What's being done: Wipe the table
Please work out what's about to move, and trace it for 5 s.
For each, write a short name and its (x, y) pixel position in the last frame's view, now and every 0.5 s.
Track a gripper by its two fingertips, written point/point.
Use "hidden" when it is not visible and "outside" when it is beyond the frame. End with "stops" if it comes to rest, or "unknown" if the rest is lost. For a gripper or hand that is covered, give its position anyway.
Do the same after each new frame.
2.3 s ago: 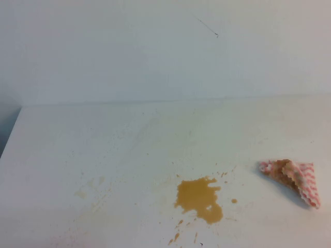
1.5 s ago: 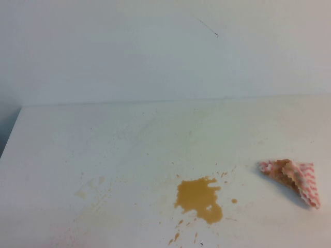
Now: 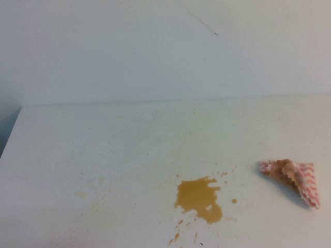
pink and white striped cloth: (294, 179) (294, 179) (294, 179) (294, 179) (295, 181) (231, 177) (175, 238) (185, 226) (189, 226) (190, 226) (201, 206)
black robot gripper: outside outside outside (280, 164)/(279, 151) (284, 182)/(273, 168) (230, 171)/(227, 166) (174, 236)/(170, 232) (175, 200)/(174, 182) (180, 208)/(175, 204) (179, 231)/(168, 230) (187, 219)/(175, 215)

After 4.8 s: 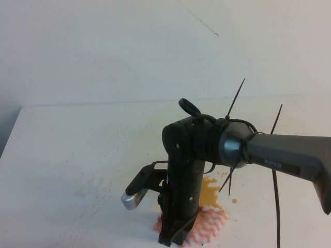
pink and white striped cloth: (190, 226) (206, 200) (217, 189) (228, 179) (208, 177) (177, 179) (146, 181) (150, 193) (216, 169) (220, 209) (238, 208)
black robot gripper: (179, 243)/(164, 243) (196, 209)/(185, 205) (214, 191)/(204, 186) (232, 172)/(223, 167) (214, 172)/(206, 166) (183, 179)/(175, 172) (152, 185)/(144, 178) (155, 199)/(143, 193) (222, 174)/(208, 161) (226, 218)/(219, 211) (244, 218)/(238, 210)

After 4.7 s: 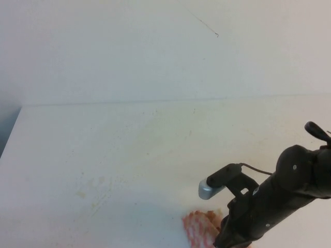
pink and white striped cloth: (213, 235) (256, 190) (269, 181) (279, 174) stops
black robot gripper: (221, 247)/(215, 244) (261, 197)/(254, 186) (271, 178)/(266, 169) (283, 153)/(280, 146) (296, 116)/(294, 109) outside outside outside outside outside outside

